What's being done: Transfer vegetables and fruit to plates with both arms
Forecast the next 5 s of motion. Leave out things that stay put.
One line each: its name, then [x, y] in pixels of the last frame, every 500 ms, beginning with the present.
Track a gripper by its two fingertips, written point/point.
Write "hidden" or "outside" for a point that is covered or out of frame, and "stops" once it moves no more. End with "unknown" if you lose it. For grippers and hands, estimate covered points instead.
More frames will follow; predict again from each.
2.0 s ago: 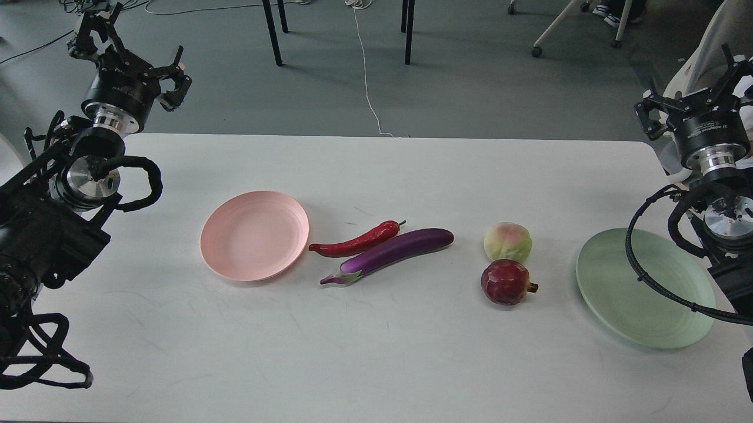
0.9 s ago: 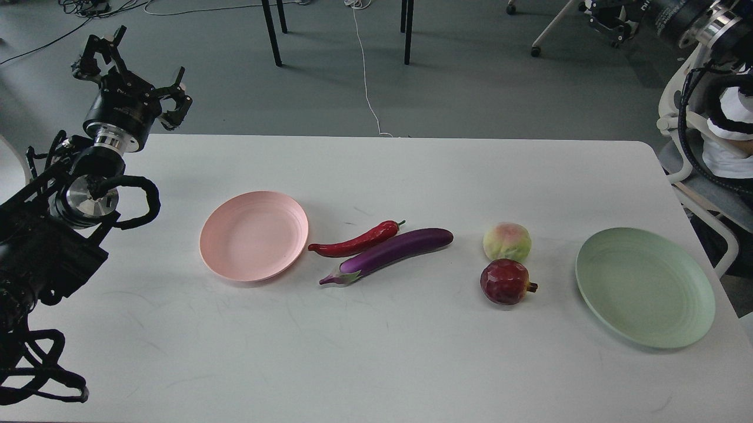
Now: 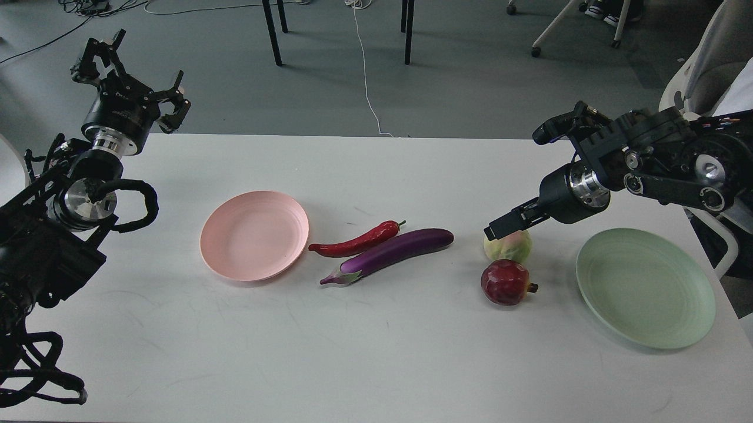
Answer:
green-pink peach: [507, 243] [507, 243] [503, 245] [503, 236] [593, 214] [642, 255] [650, 278] stops
robot's left gripper: [124, 34]/[179, 70] [120, 40]/[175, 75] [116, 44]/[171, 79] [114, 49]/[169, 84] [105, 47]/[161, 82] [103, 45]/[158, 81] [101, 44]/[157, 80] [91, 41]/[148, 77] [175, 35]/[208, 86] [286, 52]/[295, 104] [208, 27]/[242, 81]
robot's right gripper: [488, 235]/[524, 220] [493, 247]/[527, 227] [485, 254]/[518, 233] [496, 256]/[516, 243] [573, 209]/[597, 201] [638, 280]/[668, 275] [633, 287]/[675, 281] [646, 235]/[691, 230] [605, 91]/[631, 117] [576, 103]/[586, 140] [487, 202]/[520, 191]

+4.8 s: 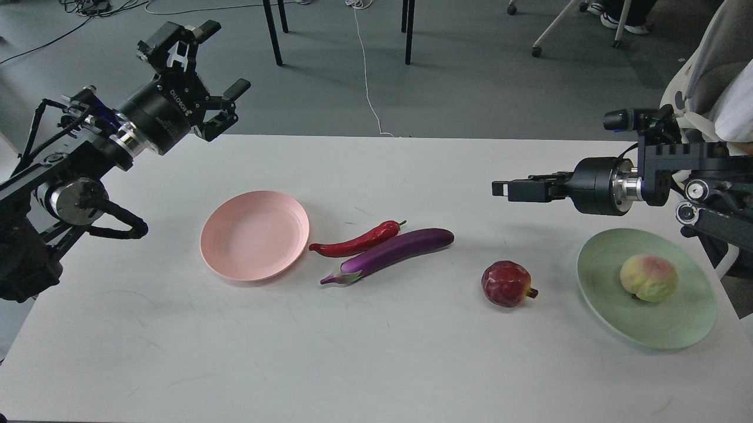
dark red pomegranate: [507, 283] [507, 283] [507, 283] [505, 282] [518, 250] [589, 262] [630, 282] [620, 288] stops
robot's left gripper: [226, 30]/[255, 85] [192, 28]/[231, 80] [182, 31]/[223, 83] [181, 35]/[222, 86] [177, 34]/[218, 85] [170, 26]/[213, 77] [174, 26]/[216, 78] [174, 28]/[216, 80] [231, 13]/[253, 68] [384, 82]/[366, 113] [462, 223]/[429, 205]
robot's right gripper: [496, 177]/[529, 177] [467, 249]/[494, 219] [479, 293]/[500, 255] [497, 298]/[513, 268] [499, 265]/[509, 247] [610, 270]/[624, 254] [624, 302]/[649, 275] [605, 282]/[636, 252] [558, 121]/[588, 138] [636, 70]/[622, 119] [692, 61]/[641, 100]

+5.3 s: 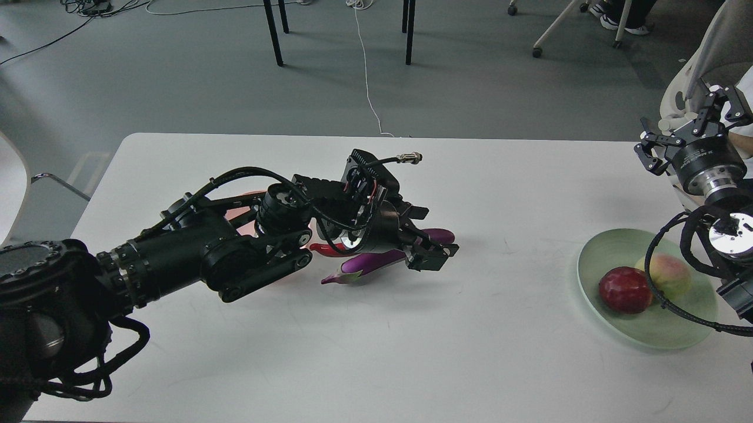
purple eggplant: [388, 254] [382, 255] [376, 260] [380, 270] [380, 270] [380, 271] [359, 254] [292, 209] [238, 230] [235, 222] [235, 224]
robot's left gripper: [453, 255]/[425, 223] [415, 280]/[393, 248] [393, 262]/[371, 232] [401, 268]/[381, 238] [405, 272]/[387, 246] [399, 275]/[389, 260] [385, 260]/[382, 256] [298, 200]/[294, 197] [258, 231]/[241, 220] [274, 201]/[244, 183] [368, 217]/[345, 192]
robot's right gripper: [698, 83]/[645, 118] [697, 84]/[644, 119] [696, 82]/[643, 117] [696, 79]/[643, 114] [696, 78]/[643, 113] [696, 72]/[642, 107] [704, 68]/[648, 103] [703, 60]/[646, 96] [694, 60]/[638, 96] [682, 59]/[627, 95] [701, 65]/[644, 100]

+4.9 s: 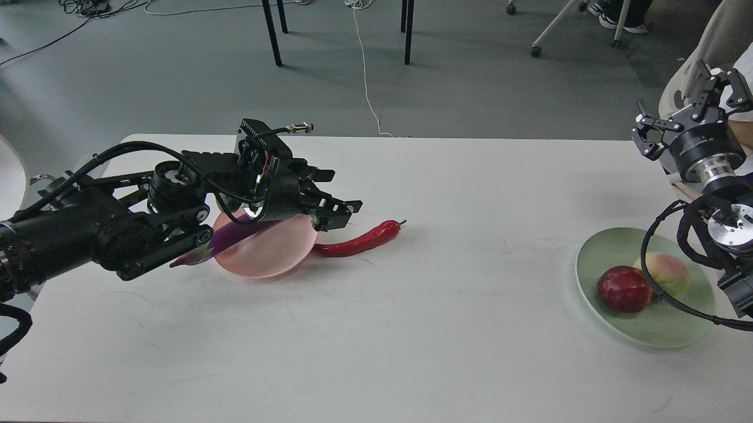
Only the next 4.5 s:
red chili pepper: [361, 241] [361, 241] [351, 237] [349, 236] [349, 238] [316, 202] [273, 217] [264, 243] stops
robot's left gripper: [353, 208]/[329, 184] [393, 256]/[378, 232] [371, 261]/[355, 238] [367, 246]/[351, 223] [354, 251]/[351, 247] [342, 213]/[338, 209] [258, 243]/[248, 235] [277, 233]/[246, 210] [272, 55]/[262, 96] outside/[237, 51]
robot's right gripper: [698, 64]/[641, 100] [721, 61]/[660, 94] [718, 56]/[656, 89] [723, 56]/[661, 90] [723, 56]/[661, 90] [729, 56]/[666, 89] [725, 53]/[661, 86] [728, 48]/[664, 83] [740, 42]/[674, 76] outside/[695, 68]

